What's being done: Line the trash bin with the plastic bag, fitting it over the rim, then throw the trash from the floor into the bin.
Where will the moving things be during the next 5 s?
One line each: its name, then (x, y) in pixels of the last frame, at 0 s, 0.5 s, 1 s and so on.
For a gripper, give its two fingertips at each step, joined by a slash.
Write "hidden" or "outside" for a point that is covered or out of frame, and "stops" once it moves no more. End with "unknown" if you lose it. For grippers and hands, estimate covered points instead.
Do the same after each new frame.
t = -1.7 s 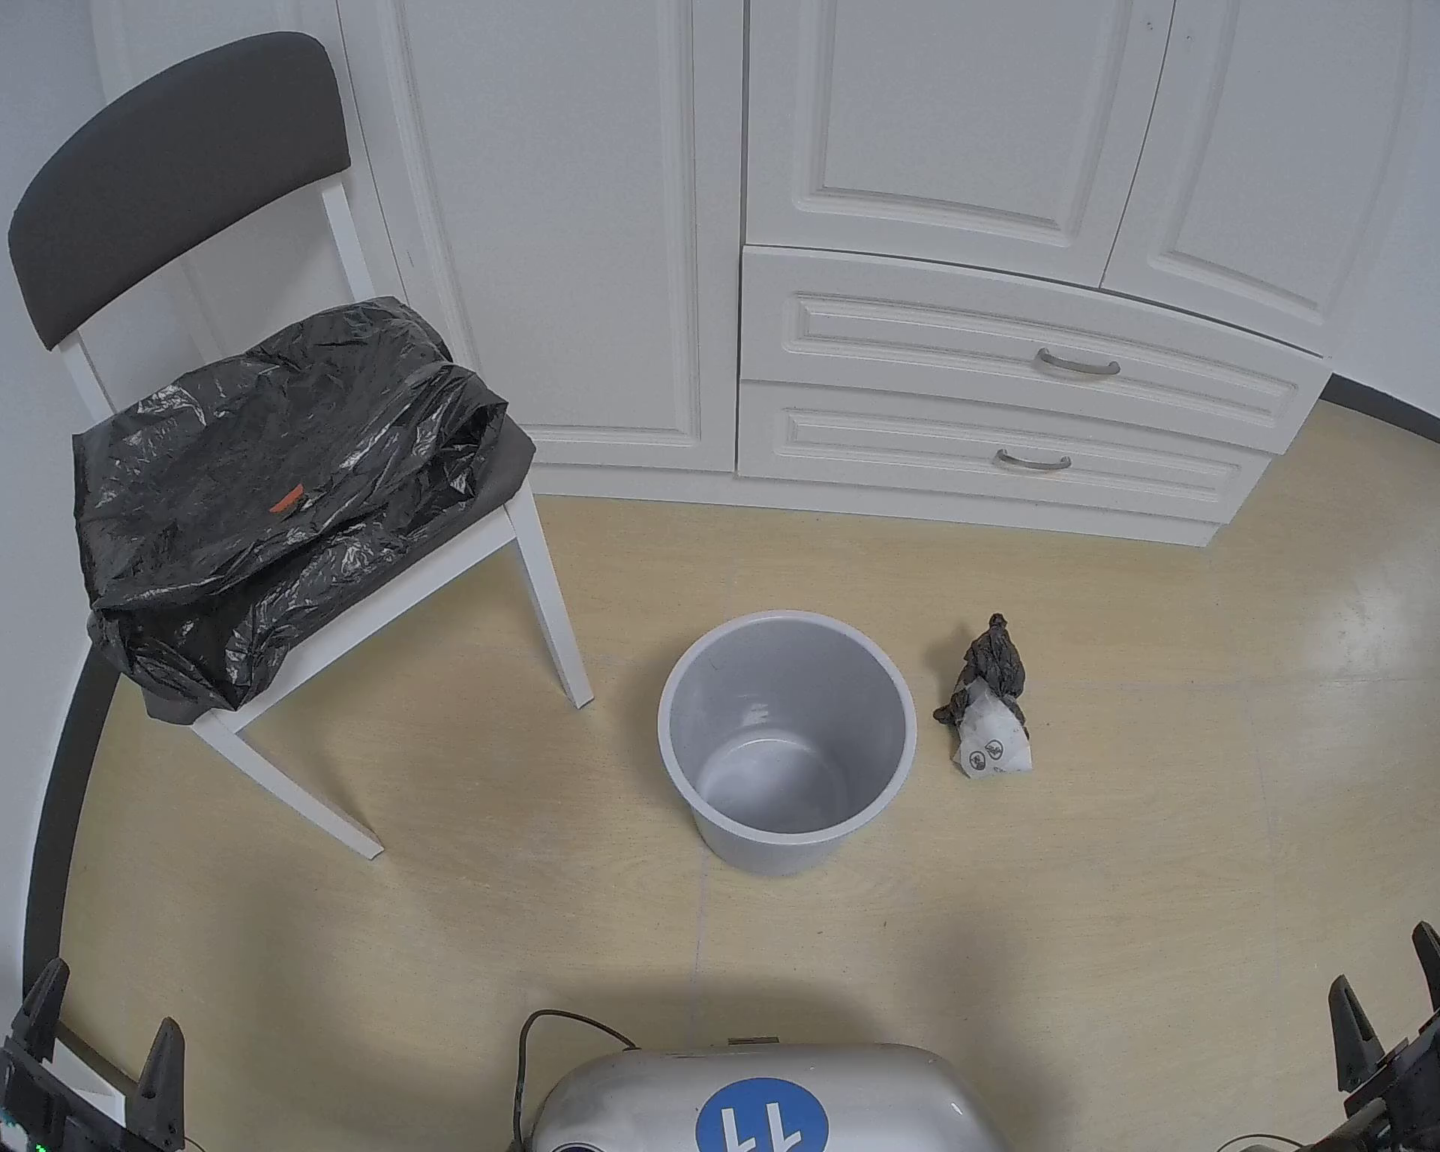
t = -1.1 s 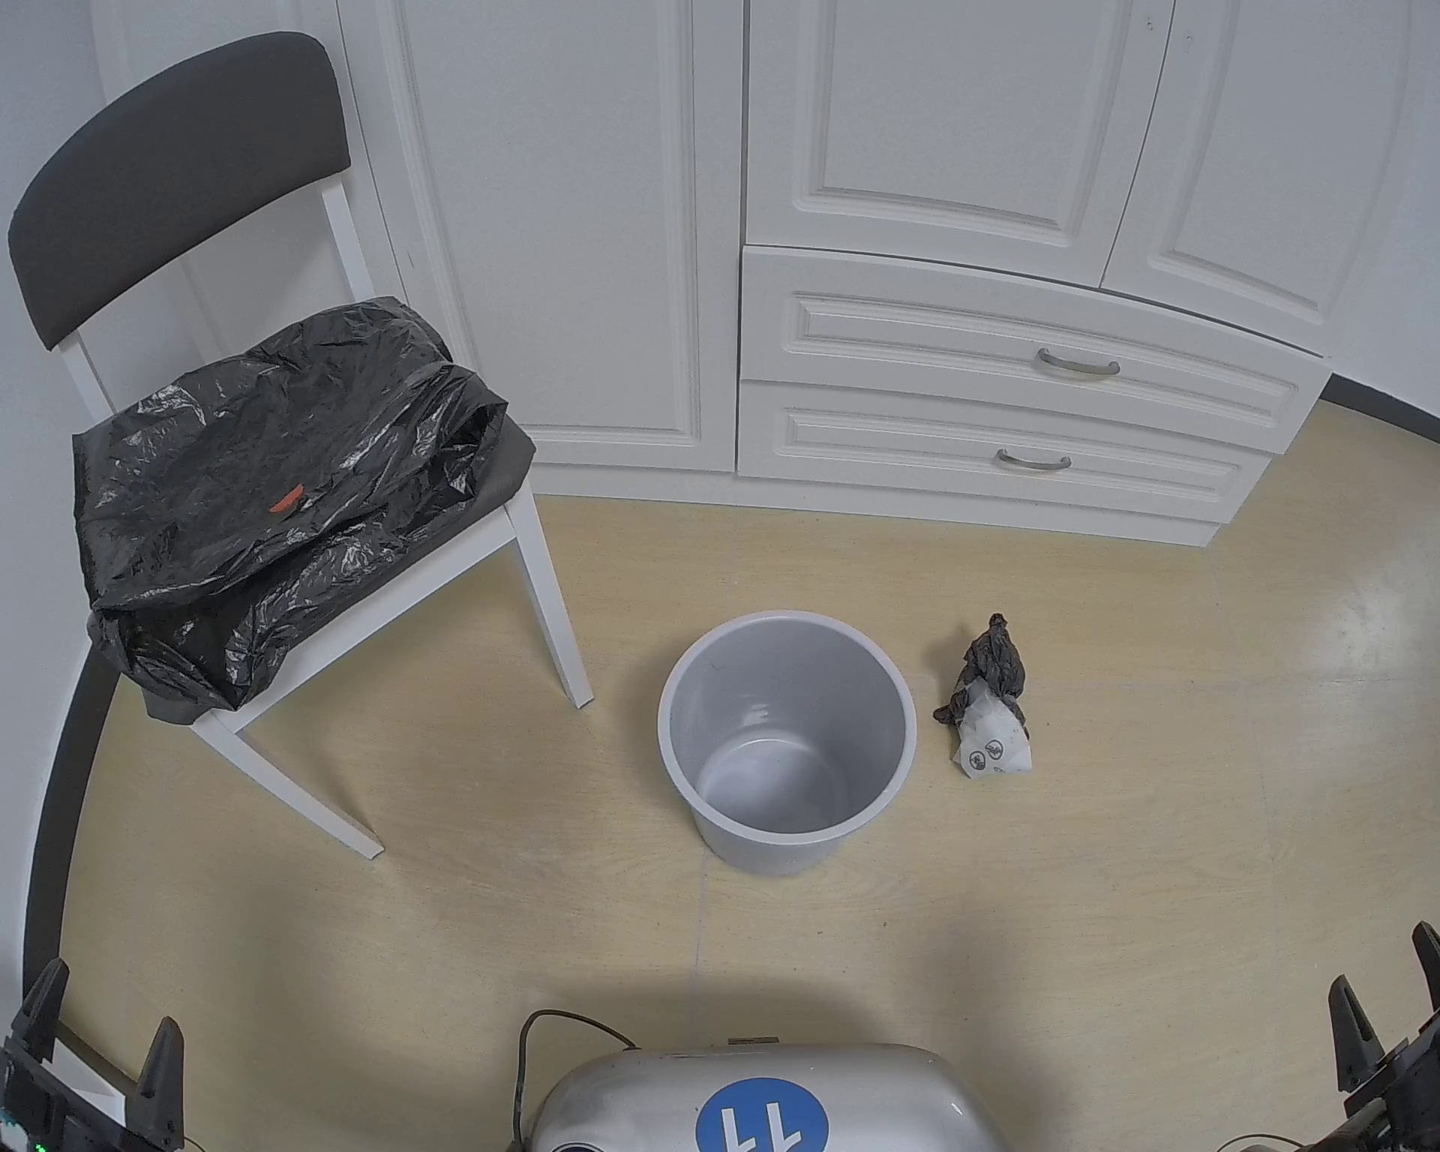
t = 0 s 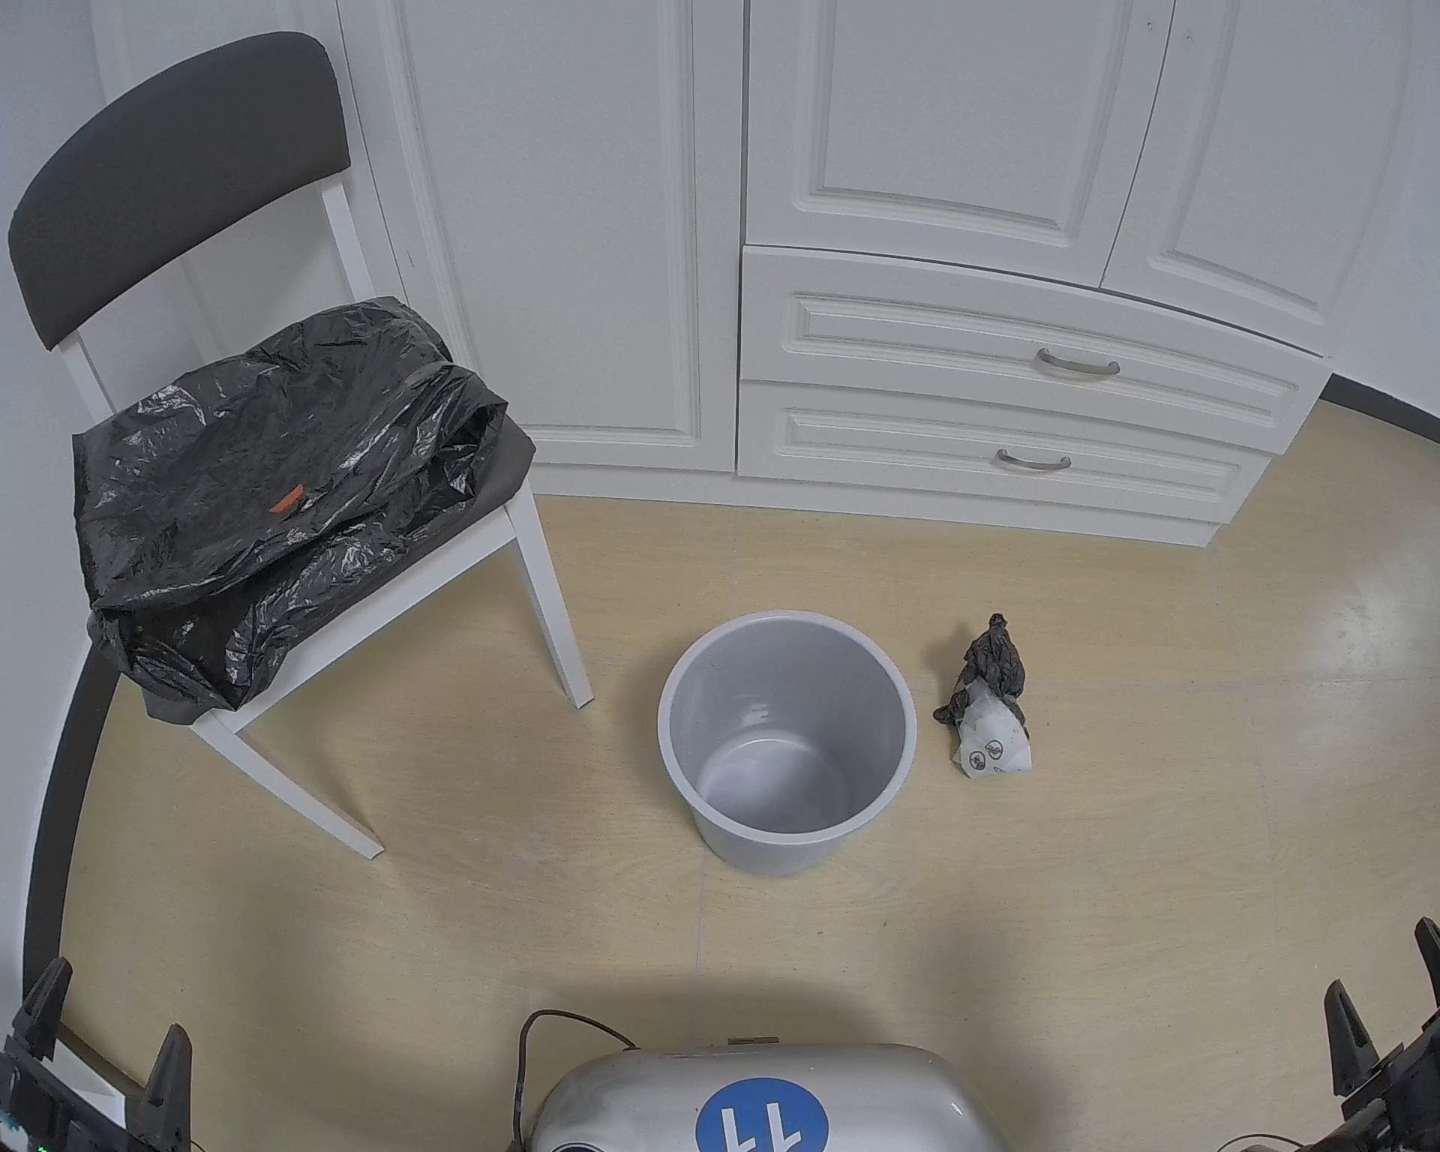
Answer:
robot's left gripper: (67, 964)/(176, 1026) (61, 966)/(161, 1013) (60, 962)/(165, 1016) (18, 924)/(114, 989) outside/(46, 797) outside/(93, 644) (50, 627)/(151, 638) (74, 625)/(177, 630) (54, 577)/(153, 572) (4, 605)/(101, 615) (17, 634)/(114, 652)
robot's right gripper: (1336, 985)/(1419, 926) (1341, 980)/(1418, 928) (1336, 985)/(1418, 926) (1406, 929)/outside (1435, 787)/outside (1386, 618)/outside (1334, 643)/(1406, 660) (1330, 634)/(1403, 652) (1328, 637)/(1400, 655) stops

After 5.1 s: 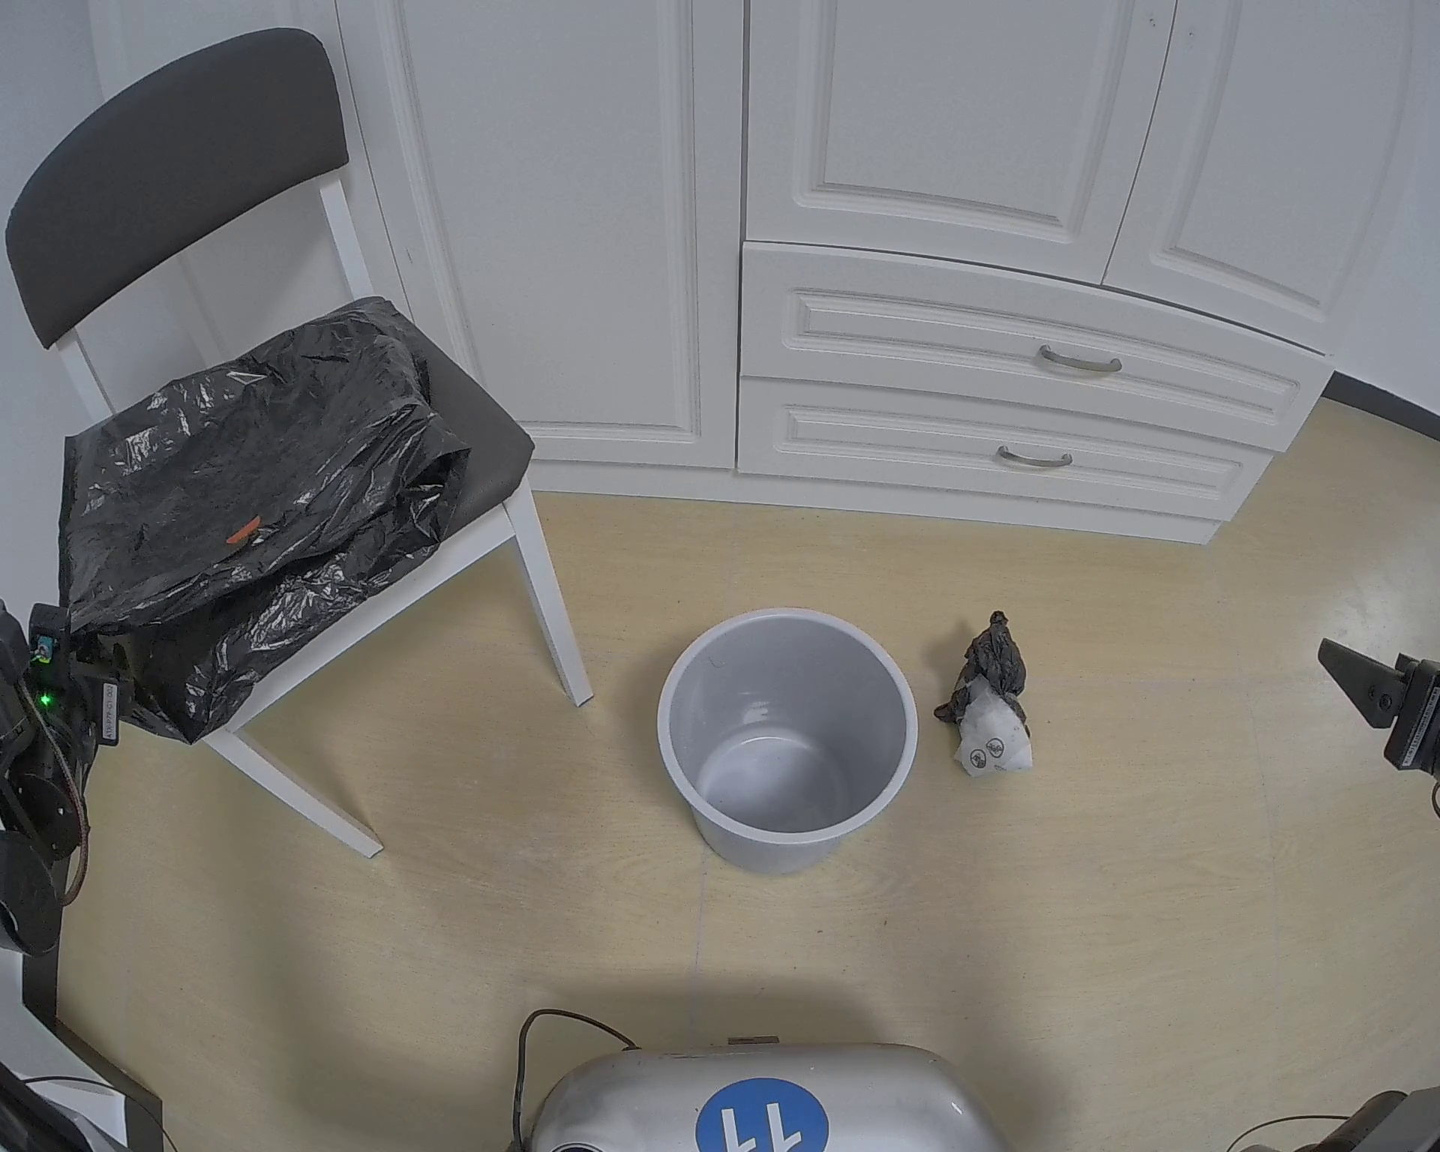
black plastic bag: (252, 508) (250, 511) (238, 516) (238, 515) (272, 489) (323, 462) (358, 470) (394, 477) (416, 493) (510, 429) (593, 428)
robot's left gripper: (14, 633)/(111, 651) outside/(85, 643) (34, 634)/(49, 637) (38, 624)/(43, 625) (92, 539)/(98, 539) (202, 458)/(208, 456) (242, 443)/(248, 441) (244, 424)/(250, 422) (310, 421)/(317, 420) (398, 262)/(406, 259) (463, 238)/(473, 234)
robot's right gripper: (1327, 647)/(1399, 662) (1326, 649)/(1399, 664) (1326, 651)/(1398, 665) (1323, 653)/(1396, 666) (1314, 667)/(1390, 665) (1270, 701)/(1356, 686) (1226, 741)/(1317, 712) (1205, 752)/(1298, 717) (1169, 742)/(1265, 696) (1130, 671)/(1231, 631) (962, 689)/(1096, 661)

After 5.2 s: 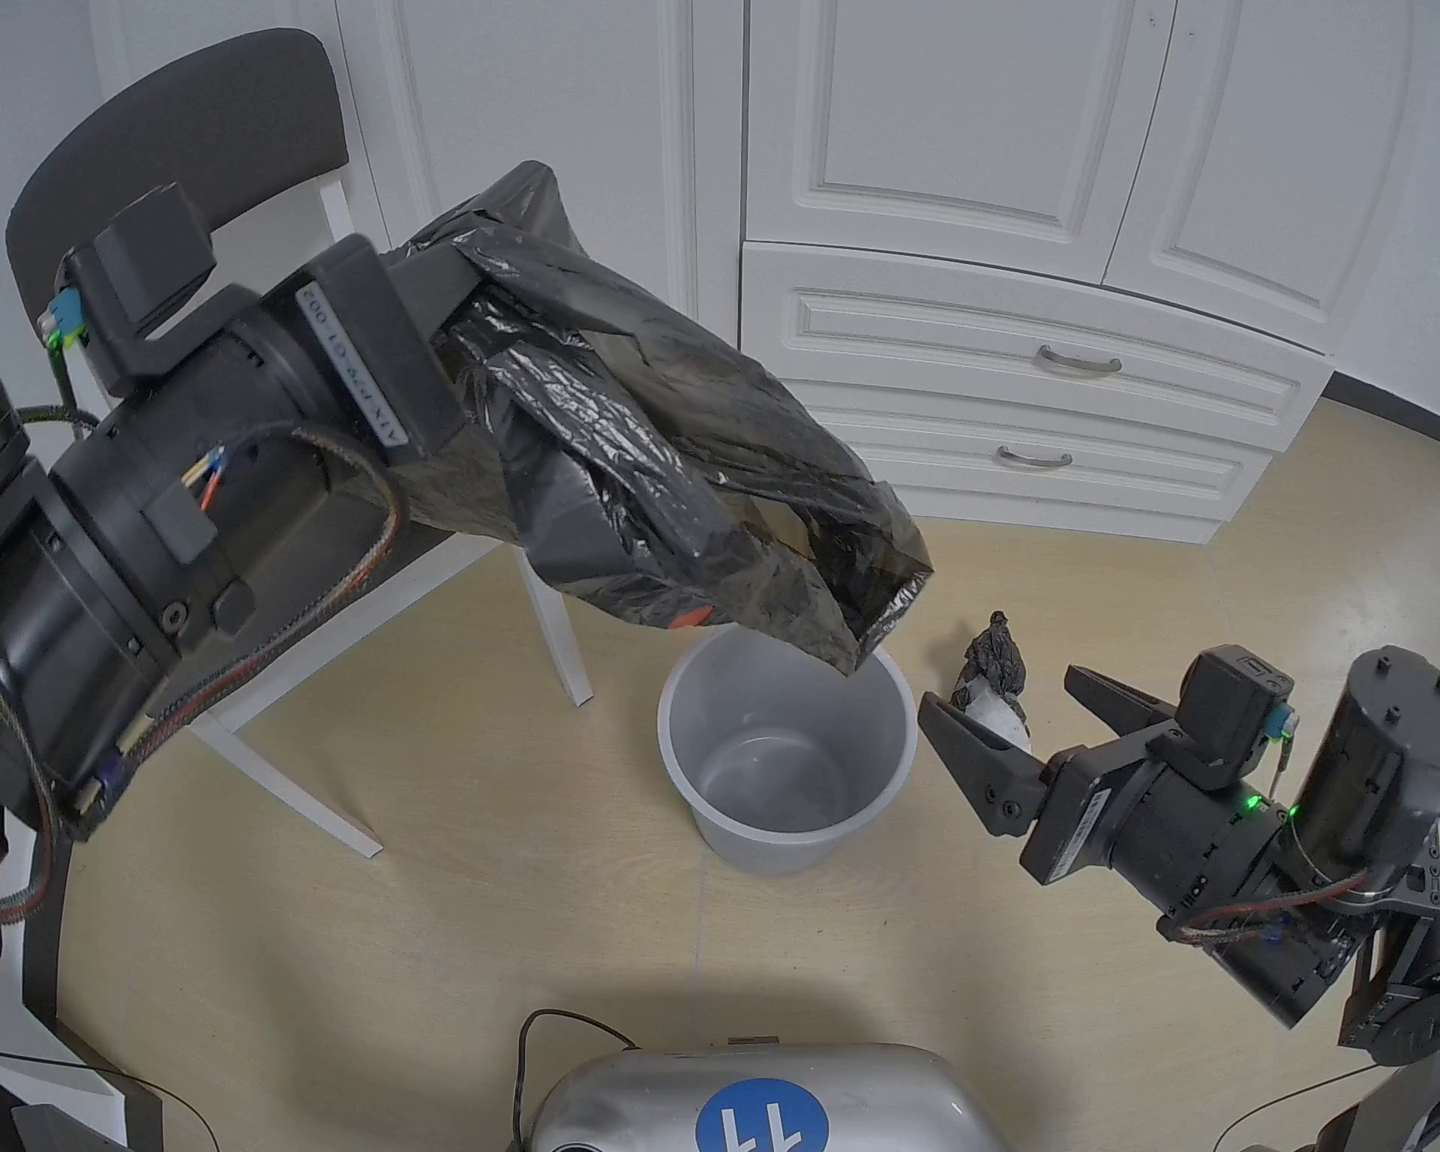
black plastic bag: (626, 434) (630, 479) (562, 491) (516, 485) (494, 493) (498, 504) (500, 519) (481, 534) (459, 543) (447, 545) (443, 545)
robot's left gripper: (480, 242)/(490, 238) (436, 215)/(445, 210) (340, 175)/(348, 169) (329, 148)/(336, 140) (294, 137)/(301, 129) (294, 158)/(302, 151) (304, 180)/(312, 174) (293, 178)/(300, 172) (289, 177)/(296, 170) (260, 161)/(267, 154) (258, 155)/(264, 148)
robot's right gripper: (933, 702)/(1070, 676) (912, 695)/(1050, 677) (900, 691)/(1039, 676) (839, 676)/(978, 676) (805, 723)/(945, 716) (858, 725)/(901, 722) (879, 727)/(893, 726) (832, 753)/(979, 724) (826, 772)/(971, 736) (839, 787)/(959, 749) (806, 809)/(929, 769)

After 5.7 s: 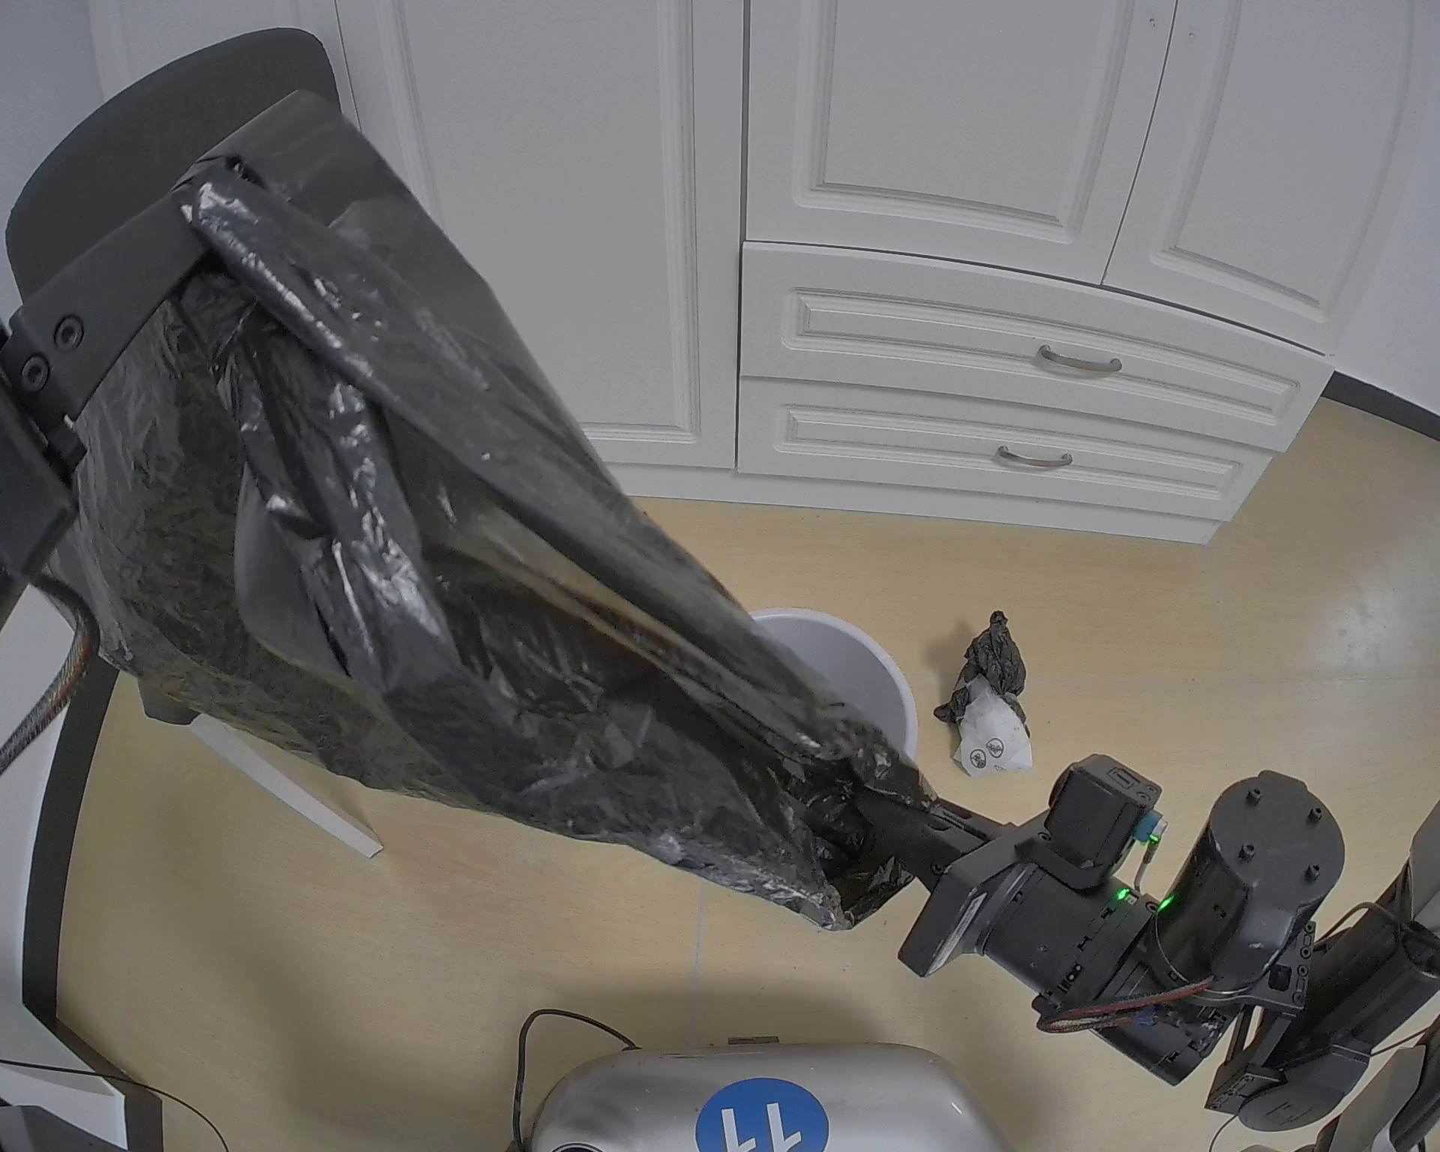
black plastic bag: (436, 545) (506, 567) (717, 641) (837, 635) (878, 626) (878, 634) (870, 655) (831, 676) (792, 698) (769, 664) (788, 702)
robot's left gripper: (257, 169)/(263, 163) (307, 209)/(314, 204) (442, 418)/(452, 419) (527, 514)/(537, 516) (488, 523)/(497, 525) (493, 523)/(503, 526) (604, 485)/(614, 487) (758, 522)/(769, 525) (826, 574)/(838, 578) (900, 655)/(911, 660) (927, 704)/(938, 708)
robot's right gripper: (864, 789)/(875, 785) (902, 744)/(908, 741) (1046, 588)/(1053, 586) (1145, 529)/(1152, 528) (1216, 585)/(1223, 583) (1207, 616)/(1214, 613) (1136, 678)/(1143, 674) (1015, 759)/(1023, 753) (912, 754)/(920, 751) (869, 772)/(877, 769) (875, 825)/(882, 822)

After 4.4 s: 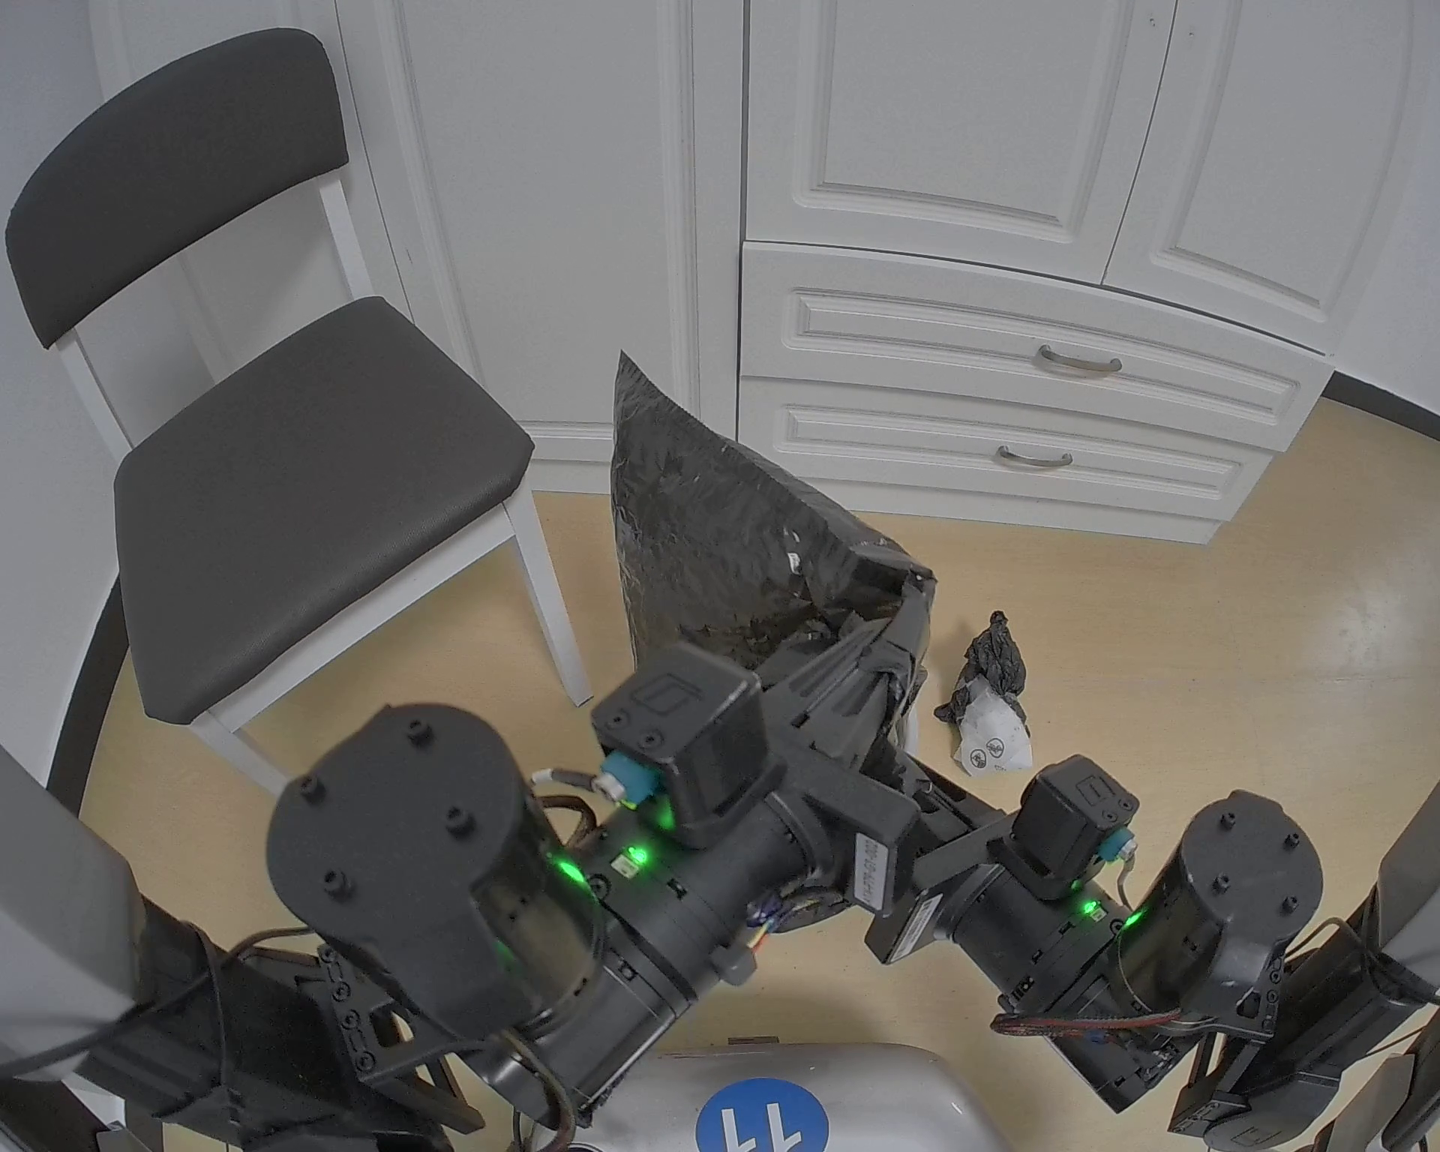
black plastic bag: (765, 657) (784, 695) (781, 754) (805, 791) (842, 805) (889, 792) (934, 740) (954, 704) (994, 702) (1004, 709) (908, 698)
robot's left gripper: (887, 636)/(899, 641) (932, 701)/(943, 706) (893, 714)/(903, 717) (857, 723)/(866, 725) (932, 759)/(941, 761) (943, 687)/(951, 688) (862, 546)/(869, 544) (857, 513)/(864, 510) (922, 538)/(928, 536) (920, 555)/(927, 553) (807, 556)/(813, 553)
robot's right gripper: (870, 758)/(878, 756) (871, 822)/(879, 819) (901, 837)/(908, 833) (918, 862)/(925, 858) (1009, 866)/(1016, 861) (1088, 817)/(1094, 813) (1142, 714)/(1149, 711) (1178, 668)/(1183, 665) (1192, 651)/(1198, 648) (1167, 665)/(1174, 662) (986, 681)/(993, 679)

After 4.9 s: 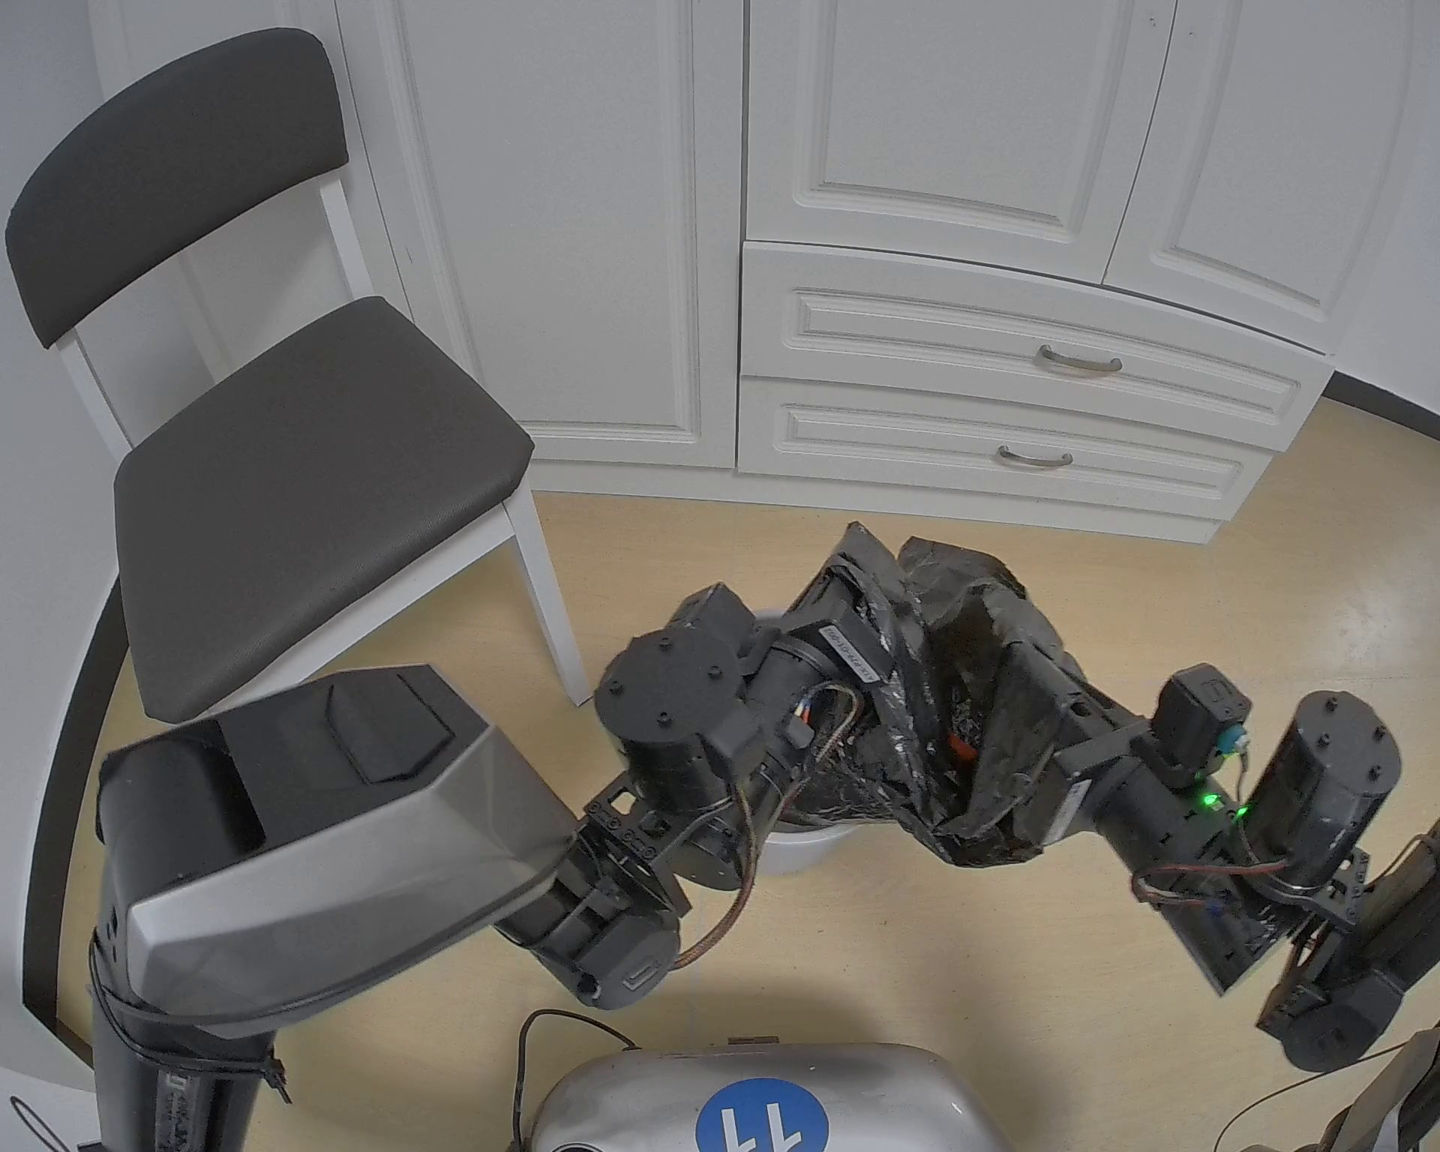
black plastic bag: (925, 698) (839, 700) (916, 711) (933, 718) (950, 724) (848, 693) (778, 666) (804, 693) (824, 711) (837, 717) (839, 720)
robot's left gripper: (835, 564)/(841, 562) (767, 536)/(772, 533) (899, 550)/(905, 547) (947, 559)/(953, 556) (934, 571)/(940, 569) (766, 543)/(771, 540) (652, 516)/(656, 513) (683, 592)/(687, 588) (675, 705)/(681, 702) (693, 697)/(699, 695) (701, 697)/(708, 695)
robot's right gripper: (1034, 671)/(1040, 670) (923, 729)/(929, 727) (1056, 691)/(1062, 689) (1110, 663)/(1116, 660) (1073, 690)/(1079, 688) (918, 670)/(924, 670) (785, 655)/(790, 655) (853, 674)/(859, 675) (953, 723)/(958, 724) (970, 730)/(975, 730) (969, 732)/(974, 732)

